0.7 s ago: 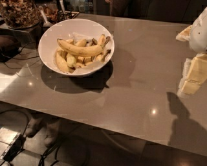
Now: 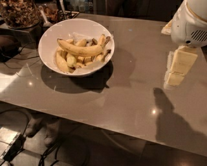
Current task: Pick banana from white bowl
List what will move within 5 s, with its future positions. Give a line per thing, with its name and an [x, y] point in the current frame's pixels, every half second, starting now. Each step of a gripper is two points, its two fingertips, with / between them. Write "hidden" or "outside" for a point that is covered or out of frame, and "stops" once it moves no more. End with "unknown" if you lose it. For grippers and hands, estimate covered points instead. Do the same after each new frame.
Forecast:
robot gripper: [169, 88]/[162, 32] [159, 84]/[152, 30] [151, 80]/[145, 28] [133, 71]/[128, 23] [122, 66]/[118, 21] [114, 64]/[111, 19] [103, 57]/[100, 16] [91, 51]/[89, 14] [87, 52]/[86, 17] [87, 55]/[86, 24] [91, 63]/[90, 34]

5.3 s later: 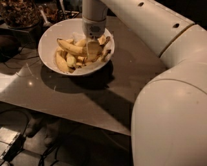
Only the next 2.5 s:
yellow banana: [82, 49] [83, 49] [82, 49] [83, 48] [85, 50] [92, 56]
robot gripper: [92, 60]/[92, 44] [92, 58]/[92, 46] [92, 58]/[92, 45] [96, 58]/[94, 45] [100, 61]/[98, 47] [106, 69]/[104, 53]

